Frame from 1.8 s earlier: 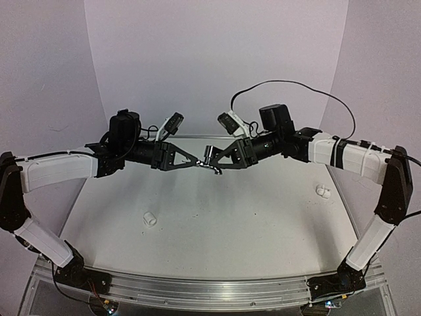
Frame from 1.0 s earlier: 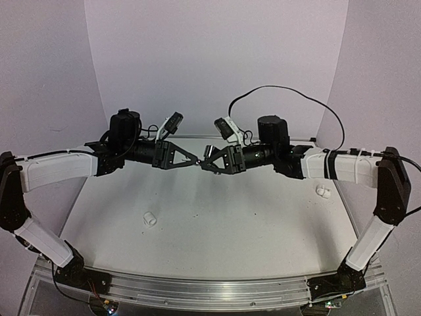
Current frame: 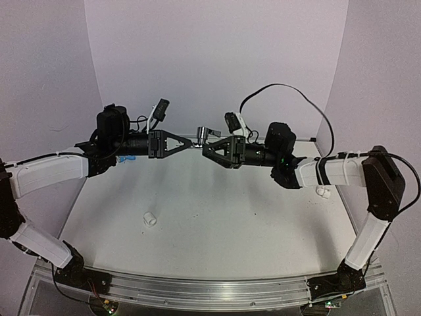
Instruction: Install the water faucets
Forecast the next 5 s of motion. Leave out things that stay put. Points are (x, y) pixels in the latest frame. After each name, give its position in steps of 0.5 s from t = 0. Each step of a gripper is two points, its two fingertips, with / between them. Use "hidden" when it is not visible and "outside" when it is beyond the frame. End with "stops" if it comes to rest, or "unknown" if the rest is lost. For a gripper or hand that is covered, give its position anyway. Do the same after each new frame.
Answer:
chrome faucet: (205, 139) (206, 138) (206, 139) (206, 139) (206, 139) (205, 140) (204, 147) (224, 156) (232, 160) stops
left gripper: (193, 144)/(193, 142) (194, 143)/(193, 142) (196, 145)/(195, 143) (197, 145)/(196, 144) (196, 145)/(195, 143) (195, 144)/(194, 142) (187, 142)/(184, 142) (149, 160)/(138, 171) (157, 210)/(137, 215) (162, 213)/(139, 215) (162, 218)/(143, 222)
right gripper: (203, 151)/(203, 147) (200, 142)/(201, 147) (200, 133)/(201, 139) (197, 134)/(200, 128) (197, 136)/(199, 132) (196, 140)/(197, 141) (196, 148)/(198, 146) (216, 162)/(221, 158) (225, 166)/(230, 161) stops

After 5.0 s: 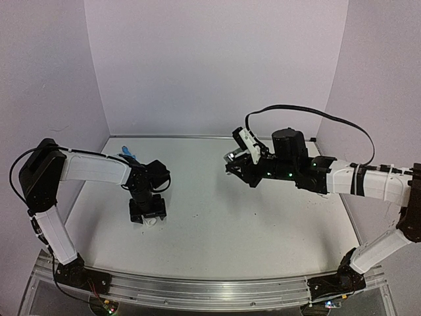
chrome faucet: (234, 161) (233, 161) (229, 136) (227, 90) (215, 99) (209, 97) (202, 94) (197, 89) (197, 85) (195, 83) (193, 82)
white pipe elbow fitting: (150, 219) (153, 214) (173, 158) (175, 116) (175, 113) (174, 110) (173, 107) (171, 105) (170, 102) stops
left gripper: (162, 219)/(143, 223) (160, 213)/(148, 214) (178, 157)/(180, 155) (179, 111)/(176, 114) (178, 107)/(176, 110) (178, 104)/(176, 107) (178, 101)/(175, 105) (176, 98)/(174, 102) (174, 96)/(172, 100) (172, 96)/(171, 98) (171, 97)/(169, 97)
right gripper: (226, 167)/(231, 162) (225, 168)/(230, 162) (220, 146)/(225, 136) (215, 101)/(219, 92) (203, 108)/(207, 101) (198, 106)/(201, 99) (192, 104)/(196, 96) (186, 98)/(190, 91) (184, 94)/(190, 85) (183, 92)/(189, 83) (181, 91)/(187, 82)

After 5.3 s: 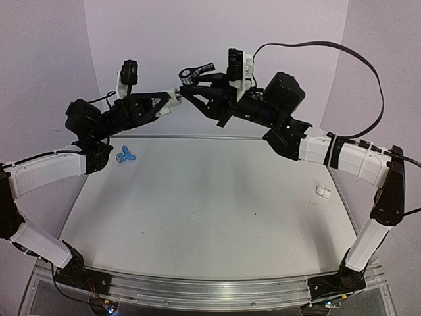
chrome faucet: (191, 81) (188, 79) (186, 79) (183, 81) (181, 84) (180, 87) (179, 97) (178, 114) (179, 134) (207, 127) (208, 101)
white pipe elbow fitting: (168, 100) (167, 99) (165, 101) (162, 103) (161, 104) (161, 105) (162, 113) (164, 127) (165, 143) (166, 139) (163, 120)
left gripper: (170, 97)/(168, 96) (170, 98)/(167, 94) (171, 101)/(162, 93) (169, 104)/(159, 94) (170, 107)/(160, 95) (170, 109)/(162, 97) (171, 118)/(163, 104) (172, 134)/(167, 119) (172, 152)/(171, 135) (175, 143)/(168, 131) (169, 114)/(166, 119)
right gripper: (180, 91)/(186, 82) (178, 88)/(182, 81) (175, 88)/(180, 81) (172, 88)/(177, 82) (171, 89)/(176, 85) (170, 90)/(175, 87) (169, 98)/(174, 99) (170, 113)/(175, 120) (173, 130)/(179, 141) (200, 125)/(205, 132) (200, 107)/(205, 103)

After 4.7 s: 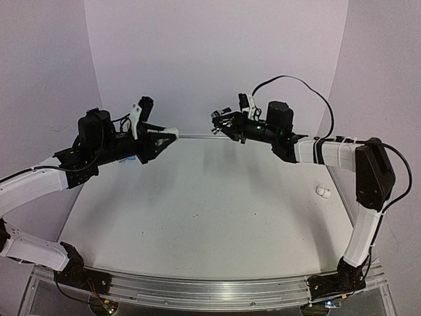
chrome faucet: (220, 120) (201, 91) (189, 91) (182, 90) (185, 93) (181, 88) (180, 85) (179, 83) (178, 82) (175, 83) (174, 85)
white pipe elbow fitting: (166, 136) (161, 112) (161, 113) (161, 113) (160, 113) (160, 111) (161, 111) (160, 108) (159, 107) (155, 105) (156, 105)
left gripper: (176, 138)/(167, 128) (165, 102)/(166, 114) (164, 102)/(167, 116) (163, 102)/(167, 117) (163, 101)/(166, 116) (162, 99)/(165, 114) (162, 100)/(164, 111) (163, 101)/(161, 105) (162, 104)/(157, 99) (162, 106)/(154, 96) (165, 108)/(157, 95)
right gripper: (212, 120)/(216, 125) (193, 101)/(200, 92) (181, 102)/(187, 92) (173, 102)/(180, 91) (174, 104)/(182, 95) (170, 98)/(177, 90) (170, 95)/(175, 88) (169, 91)/(174, 87) (167, 88)/(172, 87) stops

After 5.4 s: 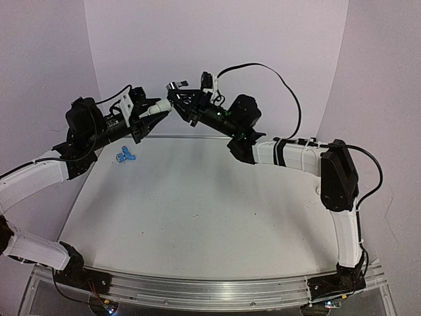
chrome faucet: (175, 93) (173, 118) (182, 151) (182, 149) (175, 128) (192, 135) (200, 146) (198, 153) (193, 156) (189, 158) (187, 160)
white pipe elbow fitting: (159, 107) (161, 126) (167, 155) (167, 151) (162, 130) (168, 134) (171, 142) (170, 149) (167, 152) (164, 156) (161, 159)
left gripper: (169, 112)/(161, 99) (170, 131)/(163, 117) (175, 160)/(170, 146) (175, 156)/(168, 145) (168, 129)/(165, 126) (177, 128)/(174, 132) (180, 138)/(178, 140) (178, 146)/(176, 147) (175, 146)/(172, 152) (172, 150)/(168, 154) (169, 157)/(165, 154)
right gripper: (168, 93)/(171, 99) (168, 113)/(173, 126) (179, 146)/(179, 158) (193, 151)/(196, 171) (204, 164)/(204, 160) (200, 150)/(203, 137) (191, 147)/(193, 138) (193, 155)/(195, 142) (208, 166)/(211, 139) (208, 170)/(212, 143) (196, 167)/(200, 151)

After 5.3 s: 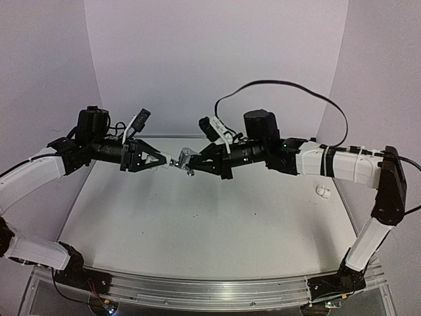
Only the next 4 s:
white pipe elbow fitting: (159, 161) (160, 154) (165, 147) (168, 146) (168, 143) (164, 154) (161, 159) (163, 144) (164, 145)
left gripper: (166, 161)/(163, 154) (168, 156)/(167, 149) (175, 142)/(172, 145) (177, 138)/(172, 149) (176, 135)/(171, 146) (170, 152)/(169, 152) (166, 163)/(168, 153) (171, 141)/(168, 143) (174, 136)/(168, 147)
right gripper: (187, 165)/(192, 156) (191, 166)/(197, 154) (198, 168)/(206, 142) (183, 175)/(184, 139) (182, 160)/(183, 140) (185, 157)/(185, 145) (192, 157)/(193, 149) (200, 165)/(210, 147) (181, 182)/(185, 149)

